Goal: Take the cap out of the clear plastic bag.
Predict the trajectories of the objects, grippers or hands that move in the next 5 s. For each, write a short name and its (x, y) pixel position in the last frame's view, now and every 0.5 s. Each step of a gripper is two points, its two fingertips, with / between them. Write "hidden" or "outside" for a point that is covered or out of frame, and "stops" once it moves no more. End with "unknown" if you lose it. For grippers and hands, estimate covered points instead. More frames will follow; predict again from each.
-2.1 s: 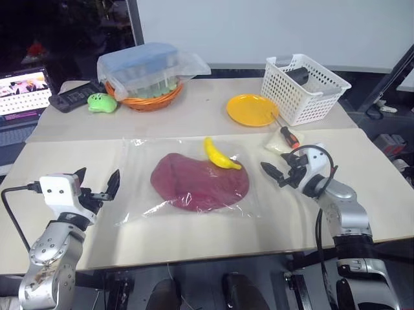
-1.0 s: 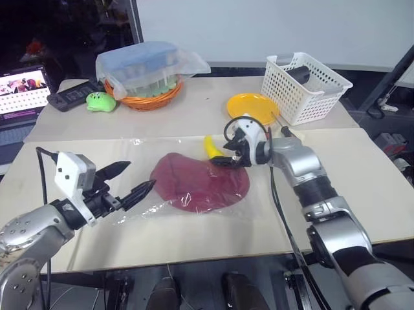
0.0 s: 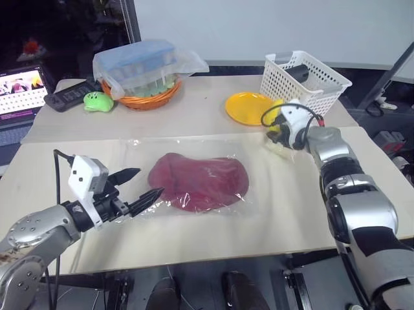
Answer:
yellow banana: (276, 118) (297, 136) (302, 138) (305, 138) (307, 139) (310, 140) (309, 141) (312, 140) stops
dark red cap: (198, 182) (196, 182) (198, 182) (201, 181) (204, 180) (212, 175) (216, 168) (198, 163) (210, 174) (222, 185) (221, 185)
clear plastic bag: (187, 179) (184, 179) (186, 178) (190, 178) (194, 177) (201, 172) (206, 164) (191, 157) (199, 167) (208, 176) (207, 177)
left gripper: (141, 169)/(164, 189) (146, 166)/(168, 185) (157, 159)/(178, 181) (163, 167)/(181, 193) (168, 181)/(180, 210) (189, 181)/(190, 204) (197, 177)/(195, 182) (172, 165)/(170, 168) (181, 165)/(175, 172) (190, 166)/(179, 176) (150, 153)/(144, 174)
right gripper: (267, 134)/(272, 124) (281, 134)/(289, 124) (272, 150)/(285, 136) (261, 183)/(272, 166) (263, 177)/(276, 162) (271, 165)/(287, 150) (275, 164)/(293, 149) (273, 169)/(291, 154) (277, 169)/(296, 155) (280, 170)/(301, 156) (270, 171)/(288, 156)

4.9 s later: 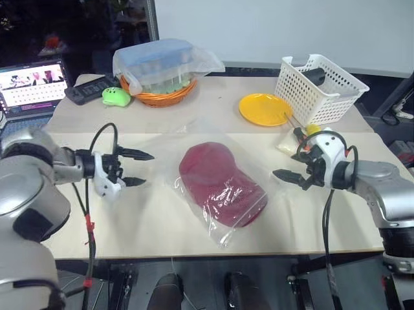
yellow banana: (314, 140) hidden (307, 137) (304, 137) (306, 138) (303, 138) (301, 137) (296, 138) (288, 136) (292, 136) (297, 138)
dark red cap: (221, 185) (220, 185) (216, 184) (214, 183) (215, 181) (212, 181) (210, 180) (206, 180) (196, 171) (186, 171) (192, 172)
clear plastic bag: (207, 177) (206, 177) (202, 175) (200, 175) (200, 175) (200, 174) (199, 173) (196, 173) (184, 172) (179, 172) (185, 174)
left gripper: (155, 158)/(146, 181) (129, 133)/(134, 149) (186, 150)/(185, 164) (234, 178)/(224, 203) (222, 184)/(213, 210) (209, 150)/(206, 176) (196, 116)/(199, 142) (182, 98)/(189, 124) (171, 98)/(179, 123) (194, 119)/(194, 144) (182, 125)/(182, 150)
right gripper: (272, 172)/(291, 157) (261, 165)/(277, 150) (279, 174)/(296, 158) (292, 195)/(310, 179) (278, 206)/(294, 190) (264, 204)/(274, 191) (250, 201)/(255, 193) (237, 196)/(241, 187) (223, 180)/(226, 176) (213, 180)/(216, 175) (218, 180)/(220, 175)

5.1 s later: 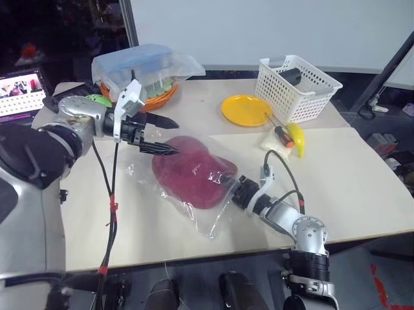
yellow banana: (298, 139) (299, 139) (302, 141) (301, 141) (299, 140) (297, 139) (298, 139) (301, 140) (303, 141) (307, 142) (311, 143)
dark red cap: (193, 172) (194, 173) (195, 174) (194, 173) (193, 171) (191, 170) (193, 171) (199, 176) (213, 191) (235, 204) (253, 209)
clear plastic bag: (186, 174) (187, 175) (188, 176) (187, 175) (186, 175) (185, 174) (186, 174) (189, 176) (196, 178) (210, 185) (222, 191)
left gripper: (179, 127)/(180, 152) (93, 108)/(127, 112) (103, 138)/(136, 145) (107, 140)/(138, 148) (97, 135)/(128, 143) (106, 121)/(138, 129) (117, 147)/(149, 152) (129, 159)/(159, 168) (158, 161)/(183, 177) (178, 167)/(197, 187) (193, 173)/(208, 198)
right gripper: (219, 180)/(221, 175) (220, 180)/(223, 175) (221, 181)/(223, 176) (219, 180)/(222, 175) (218, 179)/(221, 174) (217, 178)/(219, 174) (218, 179)/(221, 175) (226, 183)/(228, 179) (242, 194)/(244, 190) (267, 206)/(269, 202) (285, 212)/(286, 209)

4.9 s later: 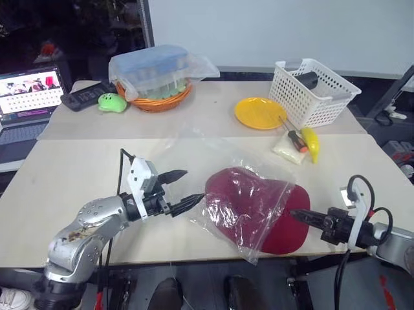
dark red cap: (257, 211) (239, 201) (233, 200) (234, 197) (239, 193) (276, 198) (324, 163) (312, 67) (213, 153) stops
clear plastic bag: (224, 192) (212, 187) (210, 186) (211, 185) (213, 181) (217, 183) (214, 181) (203, 180) (196, 184) (188, 184) (189, 180)
left gripper: (188, 172)/(204, 194) (215, 180)/(221, 213) (218, 197)/(208, 231) (214, 192)/(202, 223) (210, 204)/(208, 209) (209, 203)/(205, 208) (209, 204)/(205, 209) (206, 205)/(204, 210) (203, 204)/(201, 210) (192, 188)/(194, 206) (159, 147)/(177, 171)
right gripper: (290, 214)/(291, 211) (266, 205)/(267, 201) (259, 205)/(261, 201) (263, 203)/(265, 200) (266, 198)/(267, 195) (309, 203)/(310, 200) (362, 203)/(364, 200) outside (255, 153)/(256, 150) (290, 166)/(295, 163) (277, 164)/(296, 160)

